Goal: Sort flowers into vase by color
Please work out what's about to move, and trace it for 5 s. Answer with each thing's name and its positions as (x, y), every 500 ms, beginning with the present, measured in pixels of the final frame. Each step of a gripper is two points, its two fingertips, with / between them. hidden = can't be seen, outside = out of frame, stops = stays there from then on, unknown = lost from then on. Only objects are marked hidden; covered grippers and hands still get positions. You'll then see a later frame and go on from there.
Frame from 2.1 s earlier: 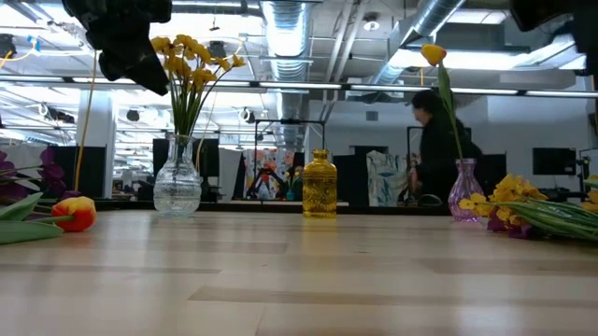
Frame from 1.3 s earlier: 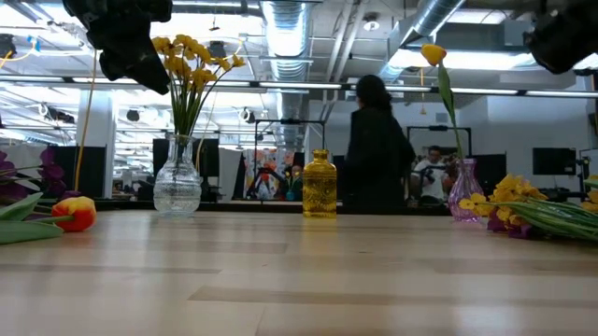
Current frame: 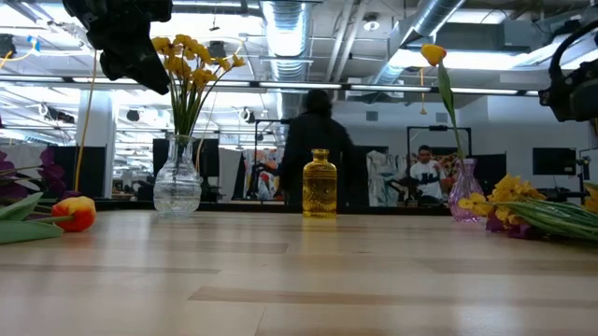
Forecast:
red-orange tulip: (593, 184) (582, 174) (570, 165) (559, 155) (529, 90) (503, 48) (500, 43) (494, 46) (485, 46) stops
yellow flower bunch: (536, 210) (531, 210) (526, 211) stops
robot's right gripper: outside outside outside outside (575, 81)/(575, 82) (507, 46)/(507, 46) (486, 27)/(486, 28) (478, 13)/(478, 13) outside outside (477, 8)/(478, 8)

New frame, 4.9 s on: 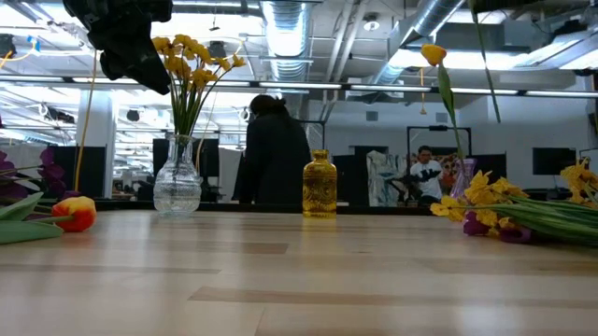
red-orange tulip: (483, 44) (485, 51) (486, 63) (487, 71) (486, 72) (488, 71) (489, 69) (486, 70) (480, 74) (475, 77) (475, 79)
robot's right gripper: (477, 6)/(478, 6) (481, 22)/(481, 22) (485, 48)/(486, 48) (486, 56)/(486, 56) (486, 57)/(487, 57) (489, 52)/(489, 52) (490, 51)/(490, 51) (490, 52)/(491, 52) (477, 61)/(478, 61) stops

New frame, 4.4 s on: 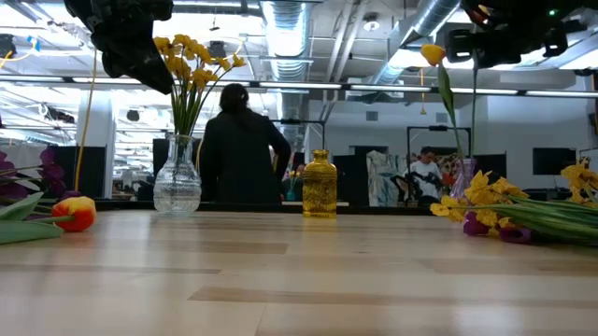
red-orange tulip: (476, 77) (475, 78) (474, 80) (474, 82) (474, 97) (475, 119) (476, 122) stops
robot's left gripper: (169, 92)/(170, 86) (169, 92)/(170, 86) (169, 92)/(170, 86) (169, 92)/(170, 86) (169, 92)/(170, 86) (169, 92)/(170, 86) (169, 92)/(170, 86) (169, 92)/(170, 86) (169, 92)/(170, 86) (147, 88)/(146, 74) (40, 72)/(45, 49)
robot's right gripper: (474, 63)/(476, 63) (473, 63)/(476, 63) (472, 68)/(475, 68) (472, 68)/(475, 68) (467, 70)/(477, 69) (465, 79)/(475, 78) (463, 95)/(472, 95) (464, 113)/(473, 114) (480, 132)/(488, 135) (499, 132)/(506, 137) (501, 131)/(508, 136)

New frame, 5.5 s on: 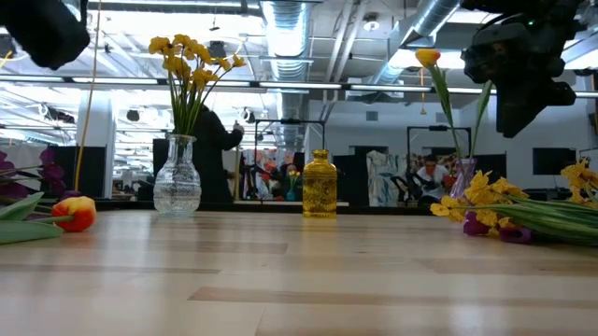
purple flower bunch: (22, 177) (22, 177) (22, 177) (26, 179) (47, 175) (76, 148) (117, 91) (161, 71) (250, 61) (306, 67) (338, 51)
red-orange tulip: (39, 219) (39, 219) (39, 219) (41, 219) (64, 224) (81, 226) (91, 225) (89, 228) (177, 247) (285, 255) (332, 245)
purple flower bunch: (17, 202) (17, 202) (17, 202) (19, 202) (42, 203) (62, 205) (73, 207) stops
robot's left gripper: outside outside outside outside outside outside outside (109, 82)/(108, 81) (239, 60)/(239, 59) (308, 58)/(308, 58) (340, 20)/(340, 20)

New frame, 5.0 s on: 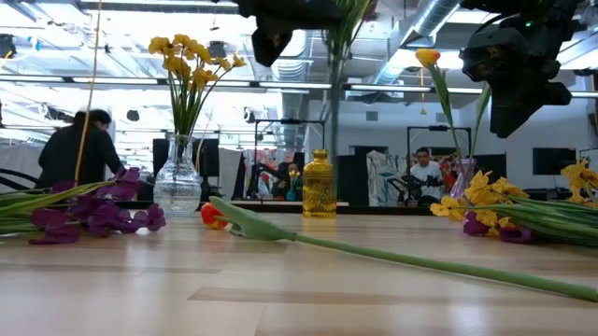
purple flower bunch: (338, 51) (361, 26) (341, 26) (316, 33) (317, 40) (317, 48) (318, 52) (319, 53) (324, 62) (331, 78) (335, 91)
robot's left gripper: (340, 20)/(340, 20) outside (337, 5)/(337, 4) (314, 35)/(314, 34) (318, 55)/(318, 55) (315, 58)/(316, 58) (314, 62)/(314, 61) (315, 63)/(316, 62) (319, 64)/(320, 63) (327, 87)/(327, 86) (327, 92)/(328, 90)

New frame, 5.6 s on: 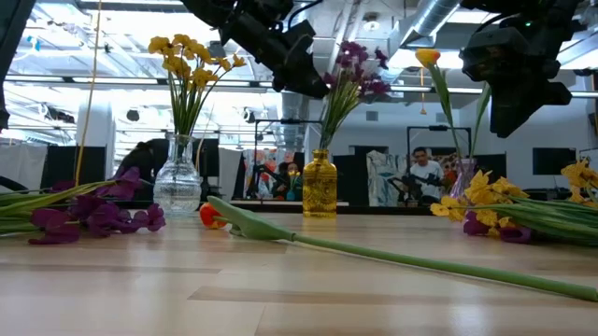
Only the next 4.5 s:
robot's left gripper: (323, 96)/(327, 92) (313, 77)/(316, 74) (265, 44)/(266, 34) (230, 14)/outside outside outside outside outside outside outside
robot's right gripper: (494, 132)/(501, 136) (494, 132)/(502, 136) (494, 132)/(502, 136) (494, 132)/(502, 136) (494, 132)/(502, 136) (494, 132)/(502, 136) (494, 132)/(502, 136) (499, 131)/(505, 135) (507, 127)/(512, 133) (511, 126)/(515, 131)

